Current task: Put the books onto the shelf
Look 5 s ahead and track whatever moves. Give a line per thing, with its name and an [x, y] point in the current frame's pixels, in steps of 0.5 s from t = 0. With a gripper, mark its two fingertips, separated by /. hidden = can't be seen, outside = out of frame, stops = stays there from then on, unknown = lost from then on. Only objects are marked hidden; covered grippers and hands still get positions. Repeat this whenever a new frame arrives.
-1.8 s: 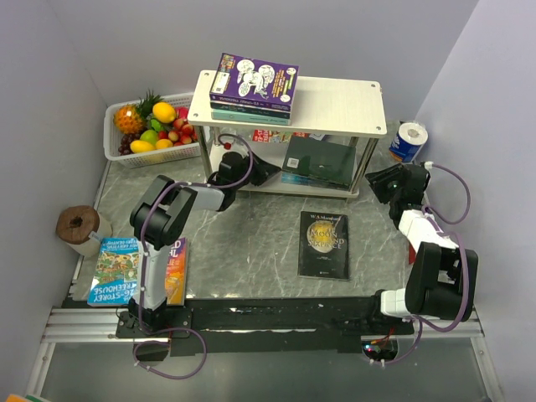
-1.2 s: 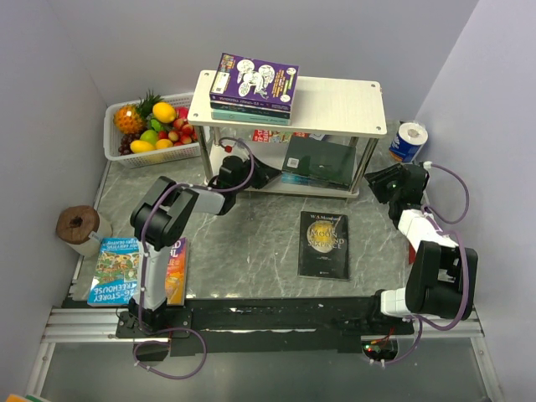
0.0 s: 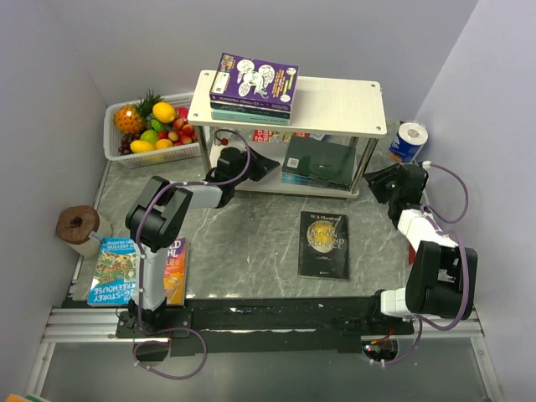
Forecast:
robot's right gripper: [366, 175]/[370, 184] [366, 175]/[370, 184] [365, 175]/[369, 184] [364, 175]/[369, 184] [371, 181]/[373, 185] [356, 194]/[356, 194] [352, 190]/[352, 190] [349, 185]/[349, 185] [341, 187]/[341, 187] [341, 183]/[341, 183] [339, 181]/[339, 181]

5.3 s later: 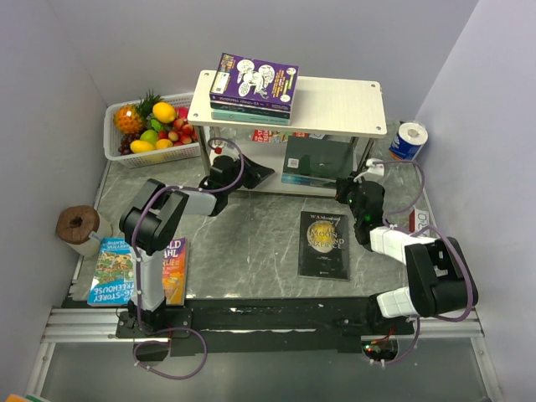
robot's left gripper: [273, 171]/[273, 171] [271, 171]/[271, 171] [279, 176]/[279, 176] [284, 173]/[284, 173] [284, 174]/[284, 174] [287, 170]/[287, 170] [281, 166]/[281, 166] [265, 176]/[267, 175] [243, 234]/[252, 231] [221, 241]/[228, 238] [218, 223]/[223, 219]
robot's right gripper: [338, 180]/[338, 180] [338, 178]/[338, 178] [336, 179]/[336, 179] [336, 179]/[336, 179] [336, 179]/[336, 179] [336, 178]/[336, 178] [349, 173]/[349, 173] [347, 185]/[354, 188] [330, 233]/[342, 240] [335, 233]/[347, 240] [335, 235]/[347, 243]

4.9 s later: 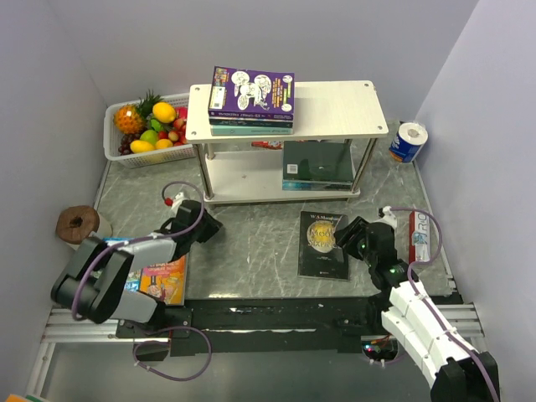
black book with gold moon: [324, 245] [324, 245] [317, 244] [300, 242] [285, 241] [269, 259] [264, 271] [251, 276] [257, 279] stops
robot's left gripper: [216, 228]/[221, 224] [220, 211]/[224, 206] [221, 207]/[226, 201] [260, 248]/[272, 241] [261, 251]/[267, 249] [249, 279]/[257, 278] [253, 301]/[259, 300] [243, 278]/[252, 272] [245, 263]/[251, 259] [251, 245]/[251, 245] [241, 247]/[258, 242]
robot's right gripper: [335, 233]/[347, 241] [334, 238]/[348, 247] [335, 239]/[350, 250] [317, 241]/[331, 248] [296, 247]/[305, 251] [281, 258]/[290, 259] [274, 261]/[282, 263] [264, 289]/[272, 288] [269, 305]/[279, 304] [276, 283]/[293, 282] [282, 290]/[301, 290]

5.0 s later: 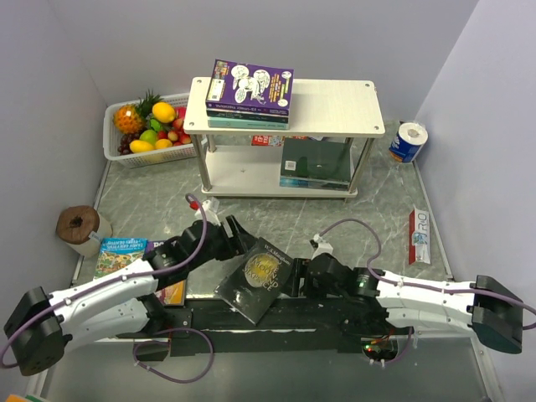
black book with gold moon: [255, 280] [259, 280] [267, 285] [272, 286] [272, 283] [275, 278] [266, 249] [254, 228] [253, 210] [258, 209] [266, 215]
robot's left gripper: [239, 245]/[257, 240] [236, 268]/[253, 264] [243, 292]/[257, 290] [242, 305]/[255, 302] [255, 293]/[259, 292] [263, 291]/[265, 291] [251, 263]/[252, 263] [241, 243]/[243, 242] [246, 226]/[247, 225] [249, 227]/[250, 226] [257, 234]/[258, 234]
robot's right gripper: [282, 290]/[300, 290] [268, 288]/[284, 291] [282, 270]/[299, 276] [281, 277]/[295, 281] [283, 278]/[296, 280] [283, 279]/[296, 280] [285, 259]/[300, 259] [293, 250]/[306, 251] [277, 251]/[287, 255] [280, 234]/[285, 237] [283, 227]/[283, 228]

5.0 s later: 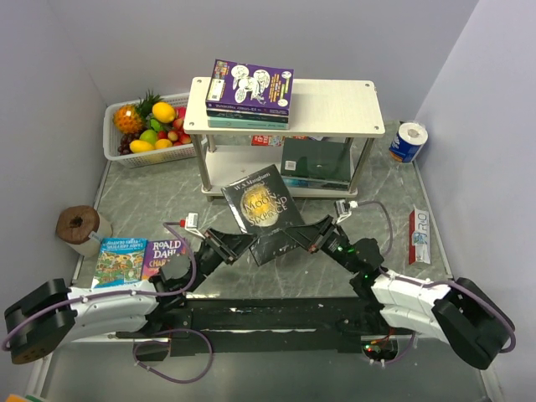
black book with gold moon: [265, 214] [268, 232] [270, 239] [269, 233] [270, 222] [273, 214] [278, 215] [280, 216] [279, 215] stops
robot's left gripper: [257, 234]/[257, 233] [242, 230]/[243, 229] [246, 231]/[246, 232] [246, 229]/[246, 228] [244, 218]/[244, 216] [250, 210]/[250, 208] [254, 219]/[253, 215] [255, 230]/[254, 224] [249, 230]/[248, 227] [249, 233]/[249, 231] [244, 233]/[243, 232]
robot's right gripper: [283, 228]/[283, 228] [287, 235]/[287, 235] [291, 240]/[291, 240] [295, 224]/[303, 224] [294, 232]/[299, 235] [295, 225]/[295, 227] [303, 224]/[303, 225] [307, 224]/[307, 225] [308, 221]/[308, 222] [308, 221]/[308, 222] [309, 216]/[309, 220]

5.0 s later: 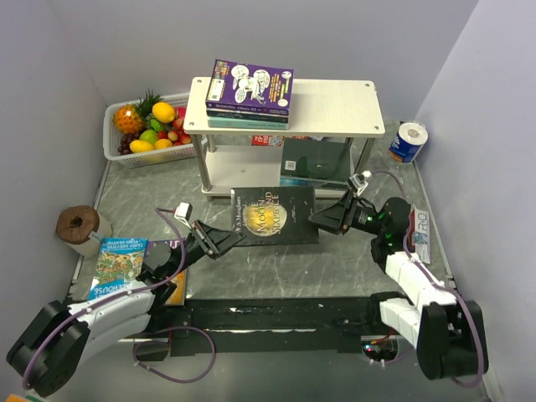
black book with gold moon: [275, 216] [283, 199] [290, 181] [304, 161] [306, 156] [309, 156] stops
robot's left gripper: [244, 233]/[243, 232] [246, 221]/[246, 220] [262, 193]/[263, 192] [275, 173]/[276, 171] [281, 167]/[282, 165] [285, 166]/[285, 165] [290, 166]/[290, 164] [288, 171]/[289, 165] [285, 171]/[287, 165] [281, 172]/[285, 166] [277, 171]/[283, 165]
robot's right gripper: [309, 216]/[309, 220] [319, 213]/[328, 218] [335, 210]/[347, 216] [344, 212]/[357, 218] [346, 212]/[359, 219] [345, 214]/[359, 221] [345, 214]/[358, 221] [345, 214]/[358, 221] [343, 213]/[356, 220] [342, 215]/[355, 222] [340, 217]/[353, 224]

